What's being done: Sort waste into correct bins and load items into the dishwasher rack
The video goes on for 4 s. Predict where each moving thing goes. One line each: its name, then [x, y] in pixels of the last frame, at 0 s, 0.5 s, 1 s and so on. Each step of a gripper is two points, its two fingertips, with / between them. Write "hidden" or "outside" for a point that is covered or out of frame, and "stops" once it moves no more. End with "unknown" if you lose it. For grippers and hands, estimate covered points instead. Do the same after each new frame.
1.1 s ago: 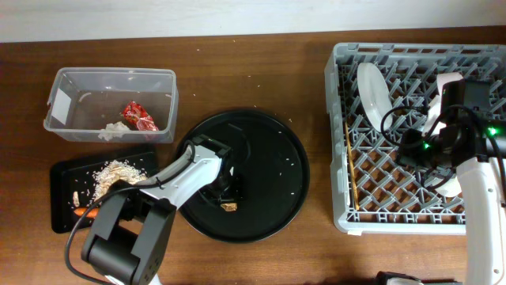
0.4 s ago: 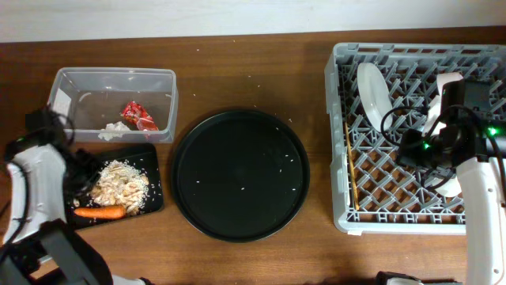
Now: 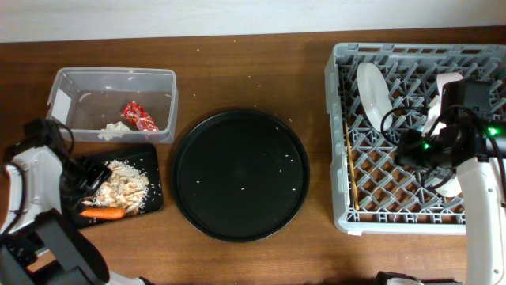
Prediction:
robot's left gripper: [90, 209]/[109, 185] [157, 185]/[197, 183] [135, 197]/[178, 193] [135, 198]/[179, 194] [135, 198]/[179, 194] [128, 204]/[171, 198] [135, 181]/[177, 181] stops
robot's right gripper: [396, 155]/[419, 162] [346, 164]/[386, 164] [359, 194]/[403, 189] [357, 177]/[400, 171] [350, 174]/[390, 170] stops

